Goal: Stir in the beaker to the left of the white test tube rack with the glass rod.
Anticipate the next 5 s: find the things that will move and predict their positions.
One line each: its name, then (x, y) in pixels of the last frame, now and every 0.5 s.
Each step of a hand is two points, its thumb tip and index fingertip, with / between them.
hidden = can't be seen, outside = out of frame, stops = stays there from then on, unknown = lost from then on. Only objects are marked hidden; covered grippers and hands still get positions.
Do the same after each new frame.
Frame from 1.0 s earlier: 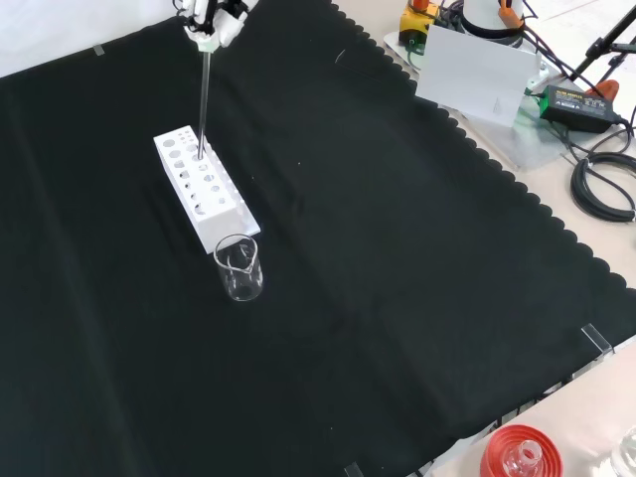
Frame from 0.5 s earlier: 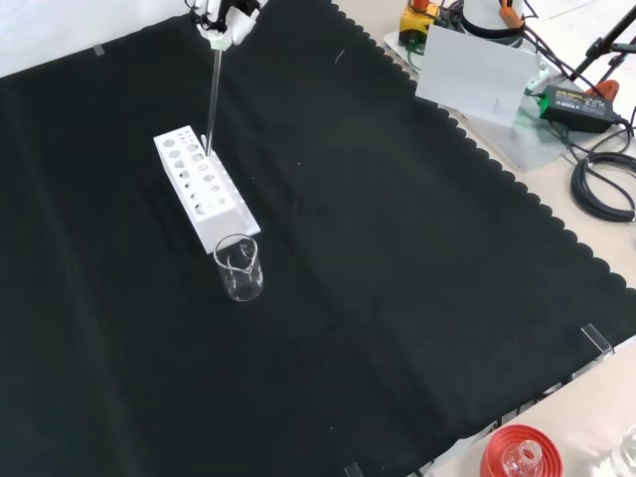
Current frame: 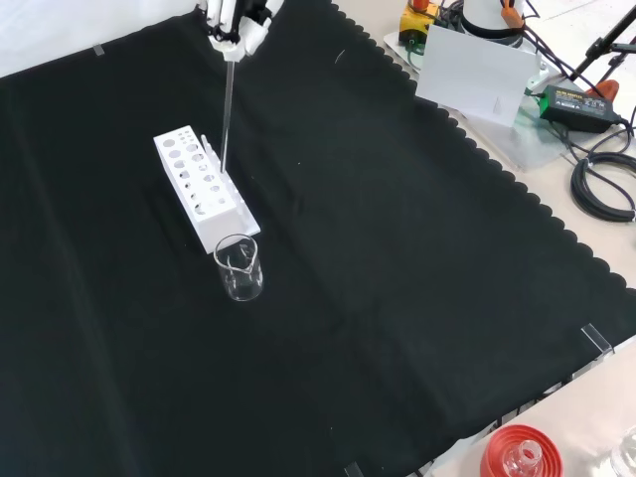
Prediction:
glass rod: (228, 111) (237, 135) (245, 157) (249, 172) (247, 185) (240, 206) (231, 213) (237, 230) (234, 236) (235, 239) (241, 239)
white five-fingered robot hand: (238, 51)/(230, 55) (249, 74)/(240, 79) (257, 96)/(248, 101) (259, 112)/(250, 117) (254, 128)/(245, 133) (244, 151)/(236, 157) (234, 159)/(225, 165) (238, 179)/(230, 185) (235, 187)/(226, 193) (235, 192)/(226, 198) (242, 191)/(233, 197)

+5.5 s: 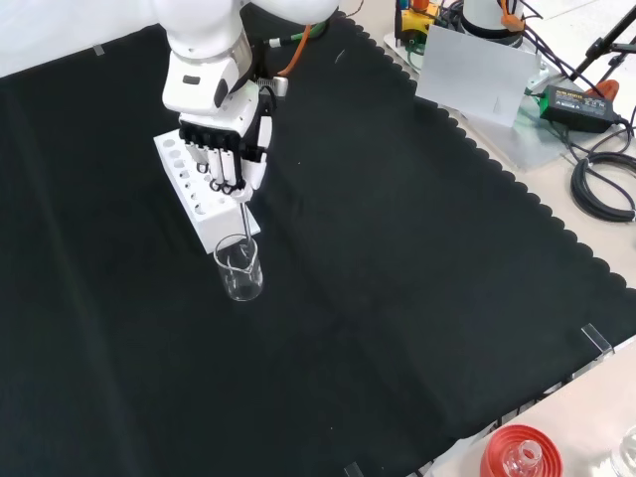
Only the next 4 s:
glass rod: (247, 238) (233, 243) (224, 232) (240, 227) (242, 240) (225, 244) (226, 225) (245, 232) (248, 243)
white five-fingered robot hand: (248, 191)/(240, 197) (232, 195)/(223, 201) (222, 182)/(213, 188) (240, 175)/(232, 181) (242, 193)/(234, 199) (222, 196)/(213, 202) (222, 173)/(213, 179) (245, 182)/(237, 188) (251, 198)/(242, 204)

